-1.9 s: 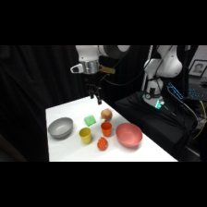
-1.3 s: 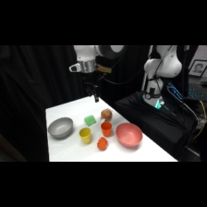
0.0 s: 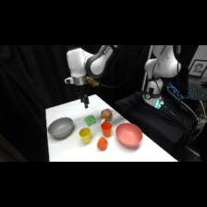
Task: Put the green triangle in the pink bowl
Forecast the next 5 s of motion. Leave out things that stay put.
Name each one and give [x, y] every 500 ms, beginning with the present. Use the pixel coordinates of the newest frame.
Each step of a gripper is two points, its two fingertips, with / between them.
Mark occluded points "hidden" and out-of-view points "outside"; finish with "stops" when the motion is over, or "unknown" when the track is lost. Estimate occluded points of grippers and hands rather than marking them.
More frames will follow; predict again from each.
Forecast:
green triangle plush toy: [90, 120] [90, 120] [90, 120] [90, 120] [90, 120] [90, 120] [90, 121] [89, 120] [88, 113] [91, 108] [96, 104]
gripper: [83, 102]/[87, 108] [84, 106]/[88, 112] [85, 109]/[88, 115] [86, 113]/[90, 118] [88, 115]/[91, 121] [89, 117]/[91, 122] [89, 120]/[90, 121] [89, 119]/[89, 120] [88, 112]/[88, 114] [89, 105]/[90, 107] [95, 103]/[96, 104]

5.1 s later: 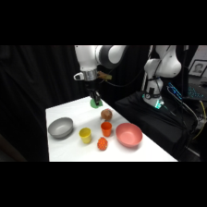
green triangle plush toy: [96, 103] [107, 107] [118, 113] [125, 118] [128, 123] [129, 128] [129, 132] [128, 135] [127, 137] stops
gripper: [96, 104]/[97, 105] [106, 107]/[108, 108] [117, 112]/[119, 113] [124, 117]/[127, 119] [126, 122]/[129, 123] [127, 127]/[130, 128] [129, 131]/[131, 132] [125, 130]/[132, 134] [123, 129]/[135, 136] [125, 127]/[138, 135] [125, 119]/[138, 126]

